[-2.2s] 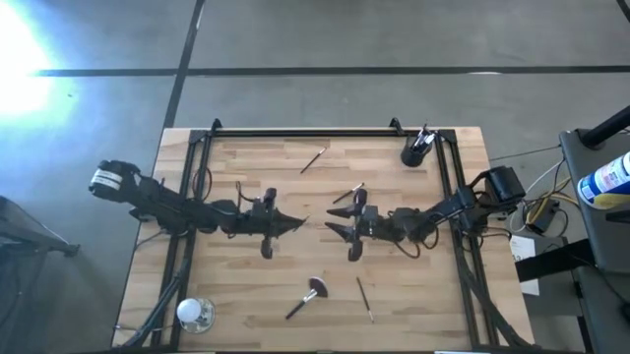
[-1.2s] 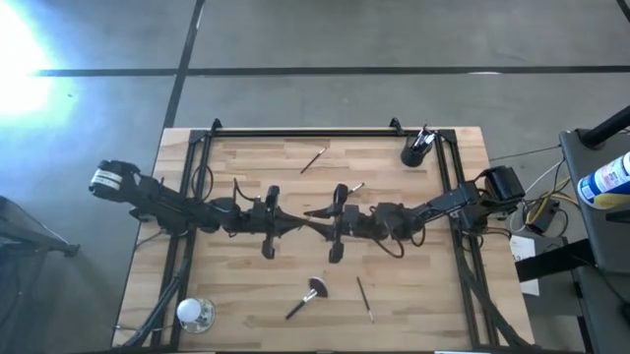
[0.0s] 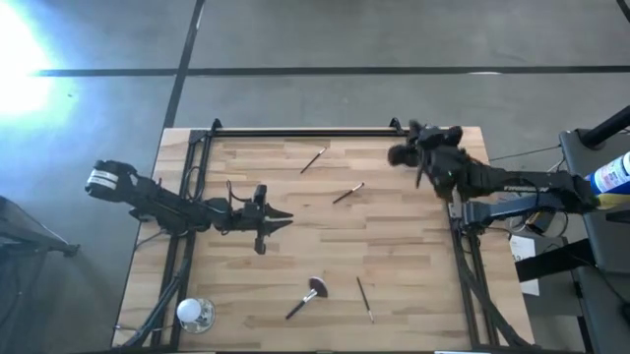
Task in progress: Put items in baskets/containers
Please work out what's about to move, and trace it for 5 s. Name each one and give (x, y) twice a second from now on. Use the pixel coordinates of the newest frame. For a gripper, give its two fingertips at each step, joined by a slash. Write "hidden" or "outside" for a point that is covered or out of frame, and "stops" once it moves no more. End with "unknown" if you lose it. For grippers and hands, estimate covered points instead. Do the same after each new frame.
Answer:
thin black makeup brush: (348, 193) (348, 193) (348, 193) (348, 193) (348, 193) (348, 193) (348, 193) (346, 195) (334, 205) (316, 216) (304, 222)
robot's right gripper: (410, 122)/(410, 122) (423, 120)/(423, 120) (420, 131)/(421, 131) (414, 129)/(421, 129) (382, 152)/(386, 149) (363, 187)/(366, 179) (360, 191)/(361, 182) (362, 193)/(362, 192) (350, 205)/(350, 204) (332, 207)/(332, 207) (316, 213)/(315, 212)

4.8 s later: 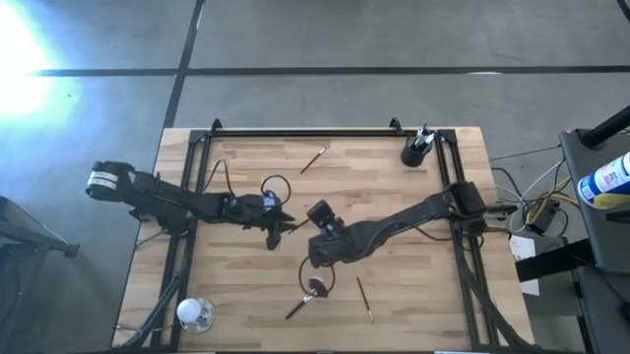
thin black makeup brush: (305, 221) (302, 224) (306, 236) (308, 234) (306, 235) (303, 235) (299, 234) (297, 230) (300, 230) (307, 229) (314, 229)
robot's left gripper: (294, 221)/(296, 227) (294, 226)/(295, 232) (295, 227)/(296, 232) (290, 229)/(291, 235) (289, 229)/(290, 235) (291, 231)/(292, 236) (291, 232)/(292, 238) (290, 232)/(291, 238) (294, 226)/(294, 227) (307, 224)/(307, 225) (320, 230)/(319, 231)
robot's right gripper: (320, 212)/(319, 212) (313, 212)/(312, 212) (313, 212)/(313, 212) (324, 226)/(323, 223) (324, 230)/(322, 222) (322, 228)/(322, 227) (312, 228)/(312, 228) (308, 225)/(308, 225) (319, 223)/(319, 219) (315, 223)/(317, 212) (315, 233)/(315, 221)

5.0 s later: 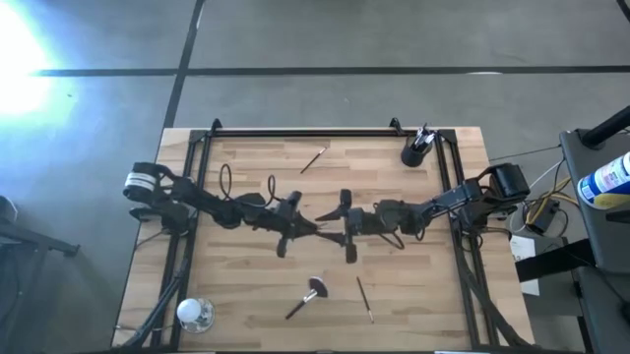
thin black makeup brush: (314, 229) (316, 228) (316, 228) (323, 220) (340, 200) hidden hidden hidden hidden hidden hidden
robot's left gripper: (320, 230)/(319, 231) (319, 231)/(319, 232) (319, 229)/(318, 234) (309, 221)/(308, 228) (297, 219)/(296, 226) (296, 220)/(295, 227) (296, 219)/(295, 227) (296, 220)/(295, 227) (295, 220)/(295, 228) (295, 212)/(295, 219) (296, 199)/(297, 204)
robot's right gripper: (315, 233)/(315, 221) (315, 229)/(315, 228) (315, 228)/(315, 228) (315, 229)/(315, 228) (329, 206)/(329, 205) (400, 150)/(400, 150) (422, 133)/(422, 133) (418, 137)/(419, 137) (413, 142)/(418, 140) (407, 142)/(408, 142) (382, 150)/(382, 150)

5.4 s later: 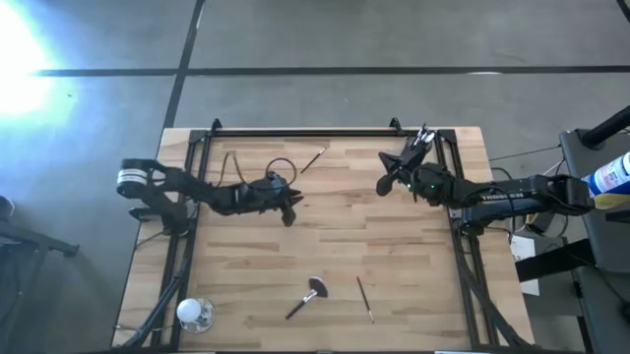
thin black makeup brush: (313, 160) (313, 160) (312, 161) (311, 162) (305, 172) (301, 180) (308, 184) (313, 182) (325, 175) (337, 169) hidden
robot's left gripper: (301, 193)/(303, 197) (304, 178)/(308, 183) (300, 168)/(305, 172) (293, 178)/(293, 179) (287, 185)/(287, 185) (285, 189)/(285, 189) (294, 196)/(294, 196) (297, 194)/(297, 194) (296, 194)/(296, 194) (297, 193)/(297, 195) (297, 195)/(297, 200)
robot's right gripper: (378, 154)/(378, 154) (376, 155)/(376, 155) (376, 155)/(376, 155) (376, 156)/(376, 156) (373, 161)/(373, 161) (351, 176)/(352, 174) (330, 189)/(331, 180) (315, 191)/(315, 180) (313, 181)/(313, 176) (322, 173)/(322, 172) (386, 147)/(387, 147)

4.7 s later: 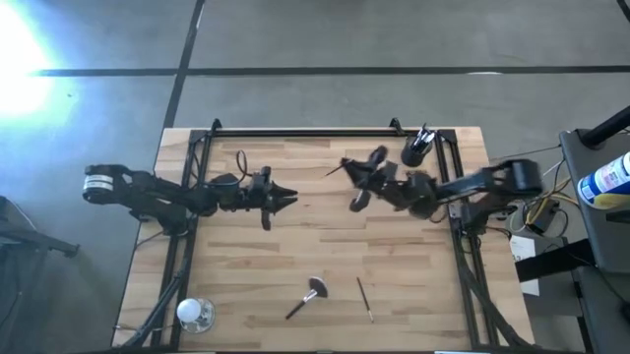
thin black makeup brush: (342, 166) hidden hidden hidden hidden (417, 143) stops
fan makeup brush: (308, 297) (308, 297) (308, 297) (308, 297) (308, 297) (308, 297) (308, 297) (308, 297) (308, 297) (308, 297) (308, 271)
robot's left gripper: (297, 193)/(297, 198) (297, 195)/(297, 201) (297, 195)/(297, 200) (297, 195)/(297, 201) (297, 196)/(297, 202) (297, 201)/(297, 206) (296, 202)/(297, 207) (294, 205)/(294, 210) (292, 207)/(292, 213) (291, 209)/(291, 214) (286, 229)/(286, 233)
robot's right gripper: (340, 161)/(340, 160) (416, 146)/(416, 145) (430, 134)/(431, 134) (420, 128)/(420, 128) (413, 132)/(417, 132) (401, 147)/(404, 146) (378, 220)/(378, 220) (354, 271)/(355, 269) (321, 293)/(319, 282) (321, 292)/(319, 283) (323, 268)/(323, 267)

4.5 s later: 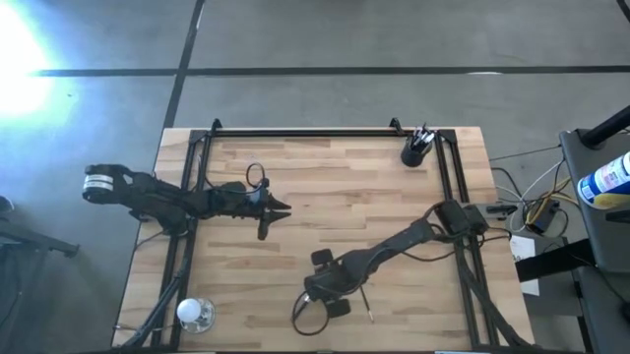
fan makeup brush: (308, 297) (308, 271) (307, 246) (301, 235) (300, 231) (300, 230) (299, 228) (298, 226) (296, 223) (297, 220) (304, 214)
robot's left gripper: (291, 209)/(291, 214) (286, 229)/(286, 233) (290, 235)/(289, 240) (294, 231)/(294, 236) (295, 234)/(295, 239) (296, 233)/(296, 238) (296, 232)/(296, 238) (298, 230)/(297, 235) (295, 228)/(295, 230) (298, 219)/(297, 221) (310, 214)/(310, 216)
robot's right gripper: (321, 292)/(319, 283) (323, 268)/(323, 267) (317, 236)/(317, 235) (312, 223)/(312, 223) (308, 221)/(308, 221) (311, 220)/(311, 220) (307, 220)/(307, 220) (305, 220)/(305, 220) (327, 217)/(329, 210) (309, 229)/(313, 219) (304, 221)/(311, 204)

